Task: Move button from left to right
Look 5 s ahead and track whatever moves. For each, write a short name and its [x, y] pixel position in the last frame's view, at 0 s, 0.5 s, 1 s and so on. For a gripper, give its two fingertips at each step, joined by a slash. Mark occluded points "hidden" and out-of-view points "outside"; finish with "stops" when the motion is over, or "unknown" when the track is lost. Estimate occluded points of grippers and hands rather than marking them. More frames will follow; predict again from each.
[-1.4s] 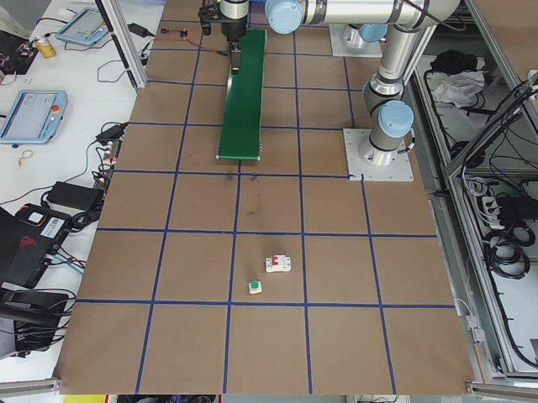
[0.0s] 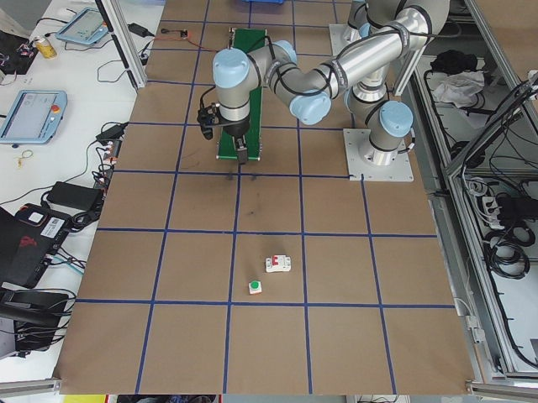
left gripper: [242, 164]/[242, 154] [241, 214]/[241, 204] [240, 265]/[240, 253] [239, 300]/[240, 287] [239, 301]/[240, 289] [239, 302]/[240, 290] [241, 304]/[241, 291] [246, 305]/[246, 292] [250, 305]/[250, 293] [253, 304]/[253, 294] [251, 294]/[251, 285]

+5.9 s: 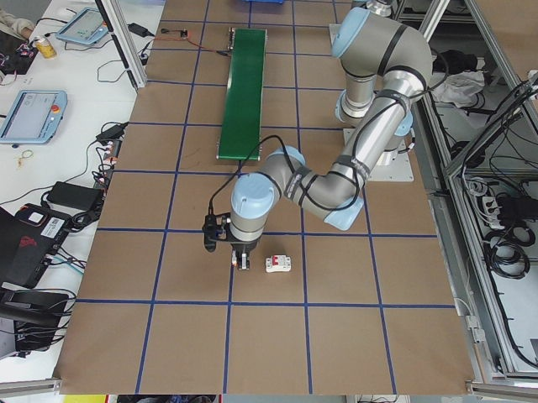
green push button with white base: [240, 259] [235, 184] [230, 111] [233, 118] [236, 123] [239, 126] [240, 128] [240, 128] hidden hidden hidden
left gripper: [243, 269]/[243, 260] [239, 190]/[235, 183] [235, 114]/[227, 109] [238, 120]/[229, 117] [241, 124]/[231, 123] [244, 127]/[235, 126] [245, 128]/[235, 128] [247, 130]/[234, 128] [250, 131]/[231, 127] [254, 133]/[227, 125] [247, 105]/[229, 98]
right gripper: outside outside outside outside outside [255, 17]/[254, 12] [256, 21]/[256, 16] [256, 24]/[256, 19] [254, 26]/[254, 21] [252, 28]/[252, 23] [251, 30]/[251, 25]

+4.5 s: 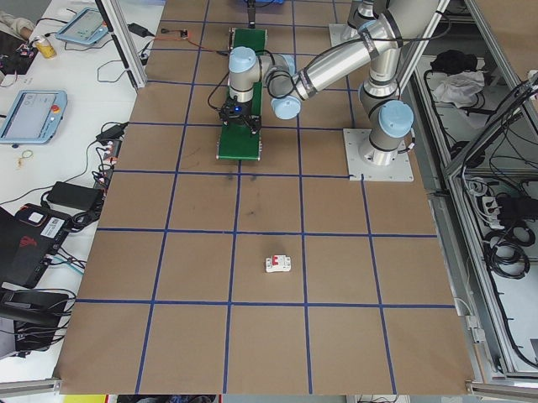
green push button with white base: hidden hidden hidden [245, 80] [246, 71] [247, 62] hidden hidden hidden hidden hidden
left gripper: [254, 133]/[227, 125] [247, 102]/[229, 95] [240, 72]/[232, 65] [233, 43]/[234, 37] [235, 39]/[235, 33] [237, 36]/[237, 30] stops
right gripper: [251, 29]/[251, 23] [251, 31]/[251, 25] [250, 33]/[250, 27] [250, 35]/[250, 30] [248, 48]/[248, 43] [247, 61]/[247, 55] outside outside outside outside outside

